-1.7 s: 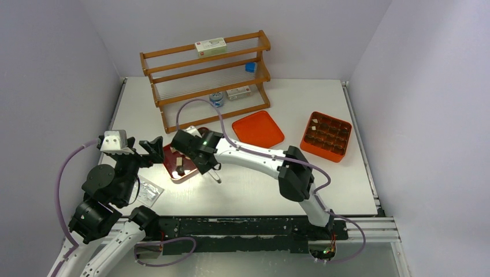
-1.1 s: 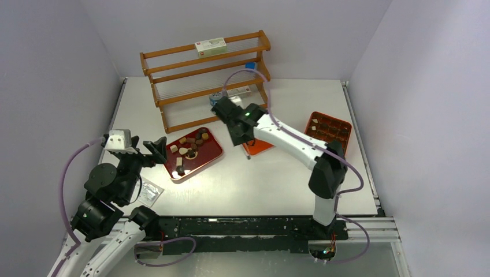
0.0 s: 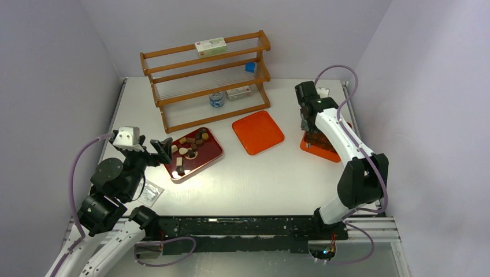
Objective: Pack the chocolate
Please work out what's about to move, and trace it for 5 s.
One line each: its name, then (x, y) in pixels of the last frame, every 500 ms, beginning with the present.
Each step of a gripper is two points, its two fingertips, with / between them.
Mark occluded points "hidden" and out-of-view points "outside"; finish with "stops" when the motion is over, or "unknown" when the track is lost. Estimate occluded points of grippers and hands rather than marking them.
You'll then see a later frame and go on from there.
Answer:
pink-tipped metal tongs: (308, 127) (310, 128) (311, 130) (305, 126) (286, 124) (235, 138) (199, 161) (193, 172) (192, 176) (193, 176) (199, 172)
robot's left gripper: (145, 135)/(171, 138) (145, 135)/(171, 138) (145, 135)/(171, 138) (145, 135)/(171, 138) (145, 135)/(171, 138) (141, 136)/(167, 137) (128, 138)/(155, 137) (124, 139)/(151, 136) stops
robot's right gripper: (312, 130)/(316, 131) (316, 132)/(321, 133) (316, 135)/(322, 136) (313, 134)/(320, 135) (287, 126)/(294, 127) (231, 143)/(238, 141) (198, 165)/(204, 161) (193, 177)/(199, 172) (193, 180)/(199, 175) (195, 181)/(200, 177) (197, 179)/(201, 175)

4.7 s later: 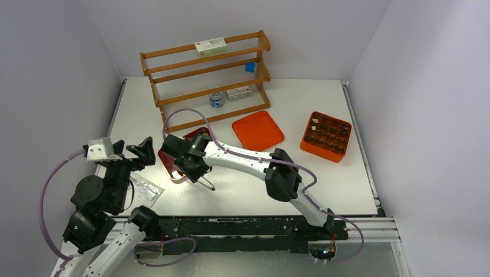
pink-tipped metal tongs: (194, 177) (202, 168) (221, 153) (250, 140) (278, 139) (305, 138) (325, 137) (327, 138) (321, 132) (295, 129) (256, 143)
robot's left gripper: (123, 139)/(149, 136) (123, 139)/(149, 136) (128, 138)/(154, 136) (137, 137)/(163, 138) (140, 136)/(166, 138) (144, 136)/(169, 139) (145, 136)/(171, 139) (145, 136)/(171, 139) (146, 136)/(171, 139) (158, 138)/(183, 141) (180, 131)/(201, 132)
robot's right gripper: (196, 180)/(200, 176) (201, 177)/(205, 173) (221, 154)/(225, 152) (254, 141)/(258, 140) (291, 136)/(295, 136) (312, 139)/(316, 140) (324, 142)/(328, 144) (324, 142)/(331, 145) (323, 138)/(330, 141) (292, 129)/(300, 129) (249, 145)/(255, 142)

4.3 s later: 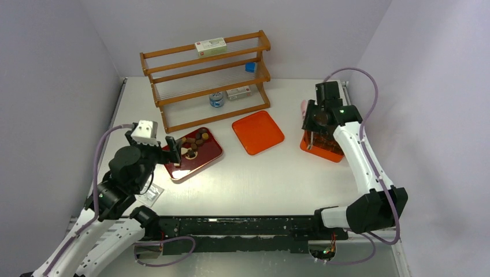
pink-tipped metal tongs: (308, 125) (269, 139) (230, 153) (225, 151) (216, 152) (202, 157) (187, 164) (184, 167) (184, 170) (186, 171) (199, 161)
robot's left gripper: (156, 136)/(181, 140) (174, 137)/(195, 138) (190, 127)/(208, 126) (187, 140)/(205, 139) (157, 130)/(180, 129) (130, 136)/(156, 131) (109, 142)/(135, 131) (108, 143)/(134, 132) (107, 143)/(134, 132) (107, 143)/(134, 132) (123, 137)/(150, 132)
robot's right gripper: (305, 127)/(312, 129) (260, 139)/(267, 138) (228, 156)/(233, 152) (224, 154)/(229, 150) (218, 157)/(223, 153) (197, 162)/(202, 158) (187, 169)/(193, 166) (184, 172)/(190, 169) (182, 175)/(188, 171) (184, 175)/(188, 173) (195, 166)/(198, 164)

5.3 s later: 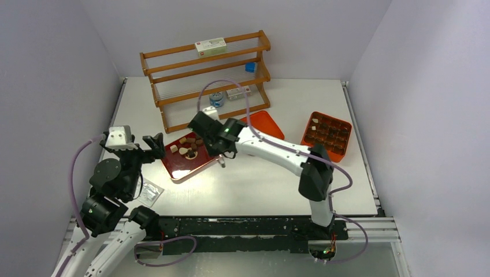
pink-tipped metal tongs: (212, 149) (246, 129) (281, 128) (315, 130) (335, 133) (337, 133) (339, 128) (305, 132) (263, 140) (225, 148) (206, 155)
robot's left gripper: (134, 135)/(161, 133) (147, 133)/(173, 135) (154, 133)/(179, 137) (156, 134)/(181, 139) (157, 134)/(181, 140) (156, 135)/(181, 140) (156, 135)/(181, 140) (153, 134)/(178, 139) (144, 135)/(171, 137) (133, 136)/(160, 136) (119, 140)/(146, 136)
robot's right gripper: (213, 151)/(216, 150) (247, 132)/(251, 132) (287, 123)/(291, 124) (323, 130)/(327, 132) (334, 142)/(338, 143) (334, 140)/(340, 143) (334, 136)/(340, 139) (309, 123)/(315, 125) (263, 135)/(269, 134) (221, 152)/(227, 149) (202, 162)/(207, 159)

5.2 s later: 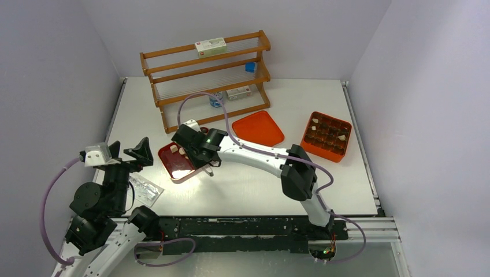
pink-tipped metal tongs: (198, 158) (198, 162) (199, 166) (201, 169) (204, 170) (207, 168) (222, 163) (256, 152) (289, 141) (306, 141) (311, 147)
robot's left gripper: (118, 140)/(145, 136) (118, 140)/(145, 136) (117, 140)/(144, 136) (116, 140)/(143, 136) (116, 140)/(143, 136) (116, 140)/(143, 136) (118, 139)/(145, 135) (129, 136)/(156, 134) (143, 135)/(169, 136) stops
robot's right gripper: (197, 164)/(204, 160) (198, 167)/(204, 163) (200, 170)/(206, 166) (201, 174)/(206, 170) (203, 172)/(206, 169) (205, 171)/(209, 168) (217, 161)/(221, 159) (252, 143)/(257, 142) (292, 139)/(297, 139) (307, 144)/(311, 144) (309, 148)/(313, 149)

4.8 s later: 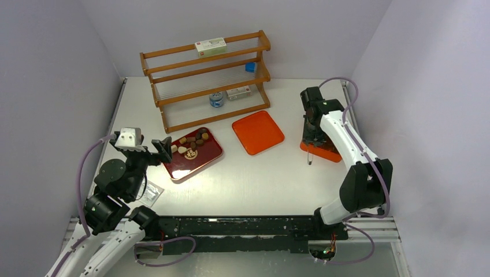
pink-tipped metal tongs: (311, 143) (311, 151) (305, 142) (298, 131) (254, 138) (229, 149) (227, 149) (223, 150) (211, 147) (200, 147) (195, 150)
robot's left gripper: (143, 135)/(169, 136) (142, 135)/(169, 136) (143, 135)/(169, 136) (154, 135)/(179, 138) (183, 123)/(204, 124) (193, 121)/(211, 121) (187, 136)/(205, 136) (168, 131)/(189, 131) (143, 137)/(168, 135) (131, 138)/(157, 133) (127, 138)/(153, 133)
robot's right gripper: (309, 145)/(314, 146) (309, 153)/(314, 153) (309, 149)/(315, 149) (300, 136)/(307, 136) (254, 144)/(259, 142) (227, 154)/(232, 150) (226, 151)/(231, 147) (224, 153)/(229, 150) (213, 148)/(219, 145) (198, 151)/(203, 147) (194, 155)/(199, 150)

